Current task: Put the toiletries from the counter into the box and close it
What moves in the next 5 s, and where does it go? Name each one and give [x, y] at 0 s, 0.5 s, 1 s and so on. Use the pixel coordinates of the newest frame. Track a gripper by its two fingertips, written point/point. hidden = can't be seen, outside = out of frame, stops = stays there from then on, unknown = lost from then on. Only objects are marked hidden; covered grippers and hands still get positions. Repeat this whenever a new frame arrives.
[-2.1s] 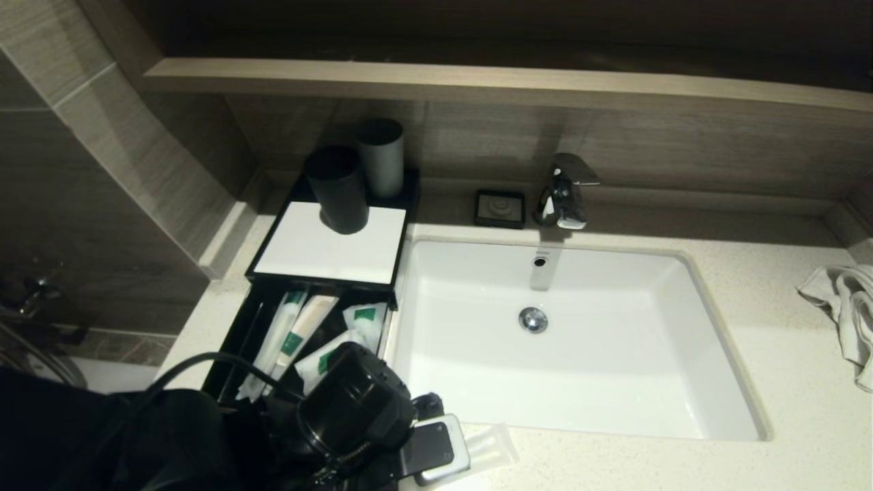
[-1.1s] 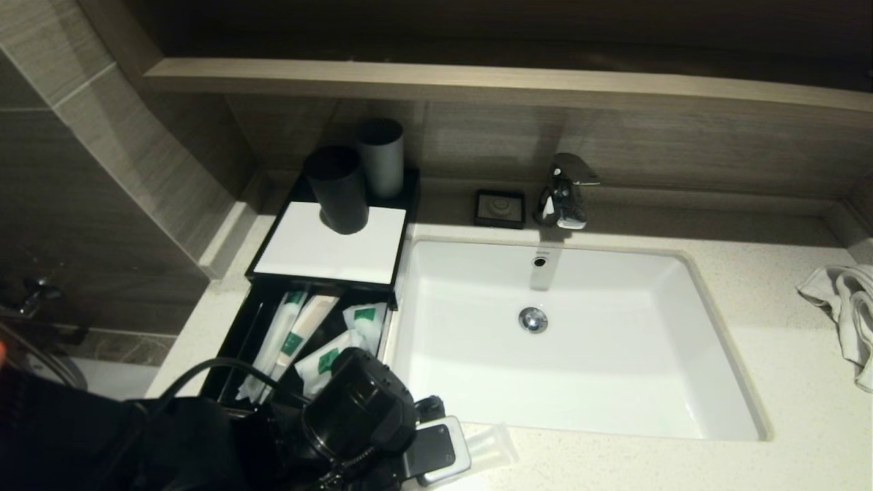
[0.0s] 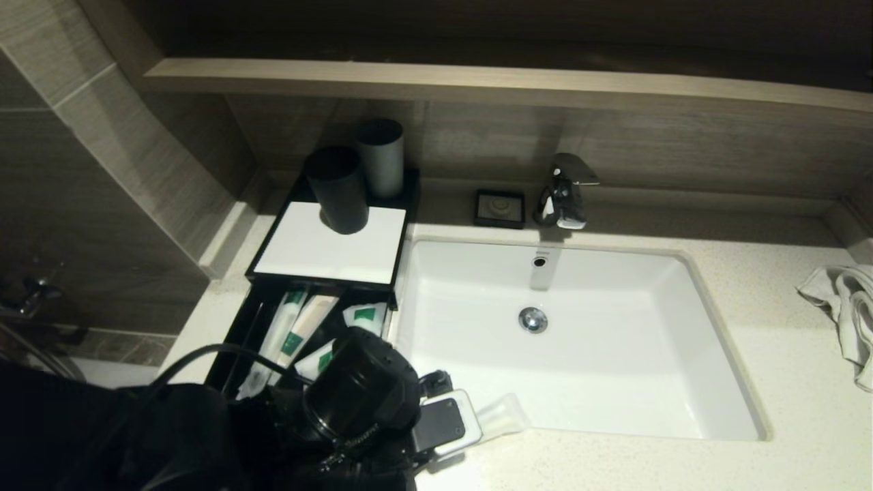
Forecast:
wrapped toothbrush packet: [454, 442] [450, 412] [438, 388] [400, 348] [333, 323] [282, 335] [259, 352] [259, 354] [266, 349] [275, 343] [280, 343]
robot's left gripper: [425, 453]/[425, 455] [427, 421]/[428, 423] [423, 401]/[424, 403] [394, 361]/[395, 362] [326, 328]/[327, 329] [273, 332]/[275, 333] [246, 359]/[248, 360] [244, 367]/[246, 367] [262, 348]/[264, 349] [283, 333]/[285, 334] [300, 317]/[302, 318]

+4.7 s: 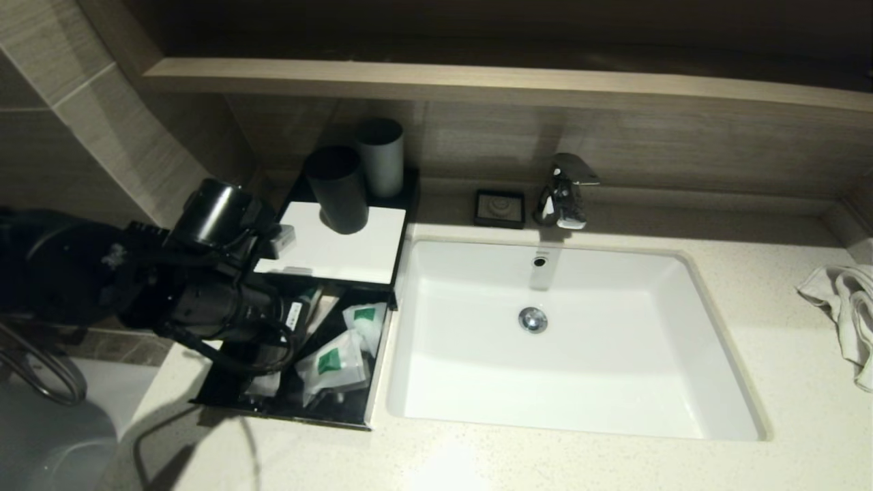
robot's left gripper: [290, 326]/[292, 326] [304, 313]/[306, 314] [308, 310]/[310, 310] [290, 303]/[322, 304] [267, 302]/[325, 304] [261, 299]/[279, 299] [246, 308]/[248, 308] [226, 327]/[228, 327] [209, 379]/[211, 379] [193, 416]/[196, 416] [185, 438]/[187, 438]

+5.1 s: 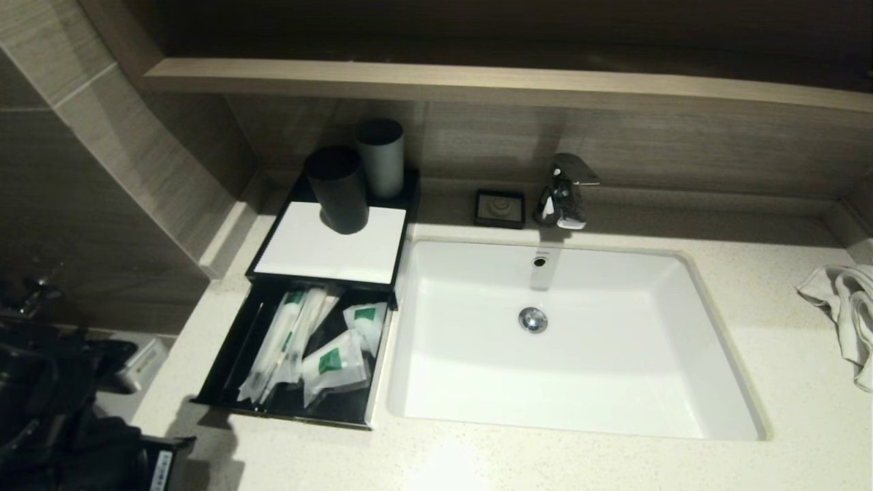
wrapped toothbrush packet: [281, 349] [281, 349] [281, 349] [281, 349] [286, 340] [293, 324] [298, 308] [304, 291] hidden hidden hidden
black box drawer: [300, 353] [300, 353] [300, 353] [300, 353] [304, 343] [310, 328] [315, 314] [318, 301] [322, 291] [325, 282] [328, 273]
robot's left gripper: [186, 441]/[188, 441] [195, 448]/[198, 448] [206, 442]/[208, 442] [219, 430]/[221, 430] [233, 413]/[235, 413] [246, 390]/[248, 390] [255, 367]/[257, 367] [263, 350]/[265, 350] [274, 334]/[276, 334] [283, 321]/[285, 321] [289, 313]/[291, 313]

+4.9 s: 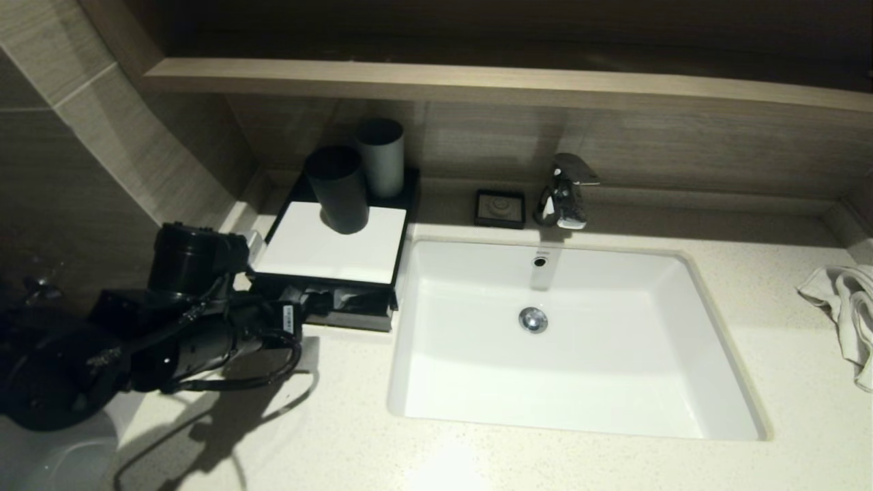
robot's left gripper: [288, 314]/[289, 314] [293, 301]/[294, 301] [295, 294]/[297, 294] [293, 291]/[295, 291] [280, 314]/[281, 314] [275, 278]/[276, 277] [293, 247]/[295, 247] [313, 234]/[315, 234] [311, 227]/[335, 228] [309, 222]/[360, 222] [311, 213]/[370, 213]

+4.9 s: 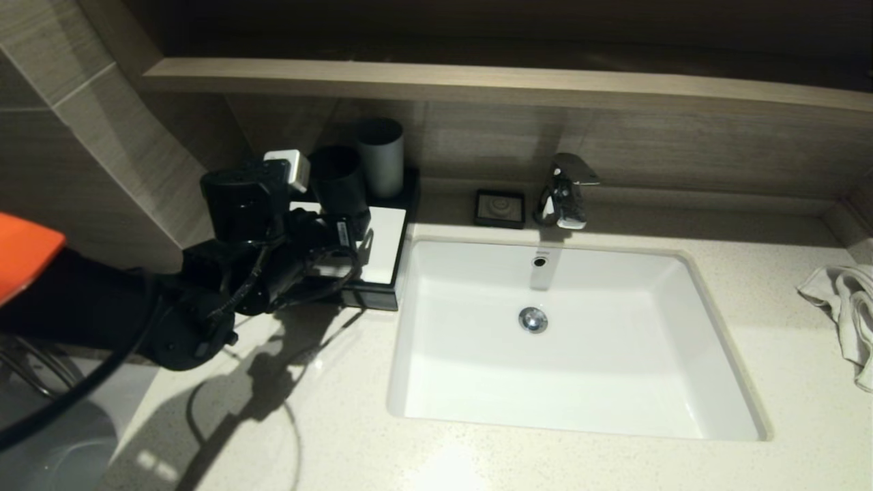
robot's left gripper: [311, 213]/[368, 213] [312, 212]/[374, 212] [315, 207]/[378, 206] [319, 210]/[381, 210] [321, 209]/[382, 212] [322, 210]/[383, 215] [322, 211]/[383, 219] [321, 206]/[382, 212] [320, 205]/[381, 212] [324, 205]/[375, 211] [331, 205]/[368, 208]

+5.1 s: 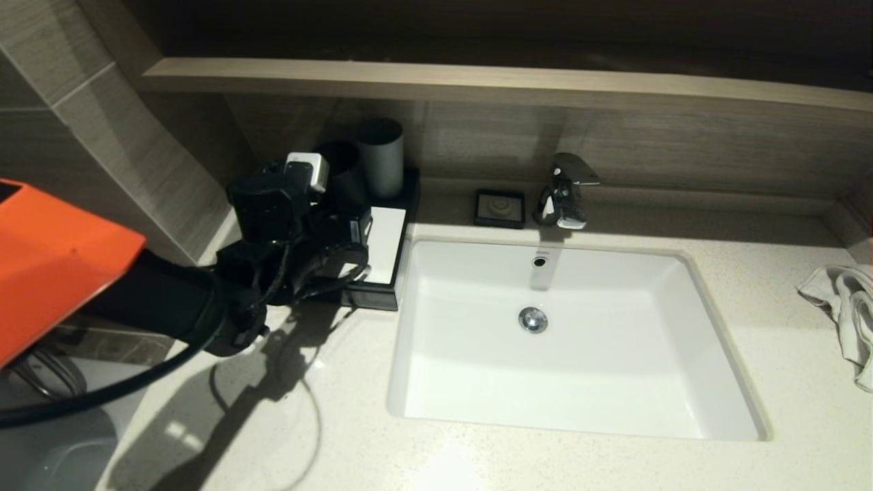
black cup: [340, 184] [322, 174] [317, 164] [320, 158] [321, 155] stops
robot's left gripper: [329, 203]/[366, 206] [311, 193]/[349, 196] [306, 184]/[343, 187] [308, 177]/[345, 179] [312, 175]/[348, 177] [305, 171]/[341, 172] [307, 169]/[342, 171] [308, 168]/[342, 169] stops

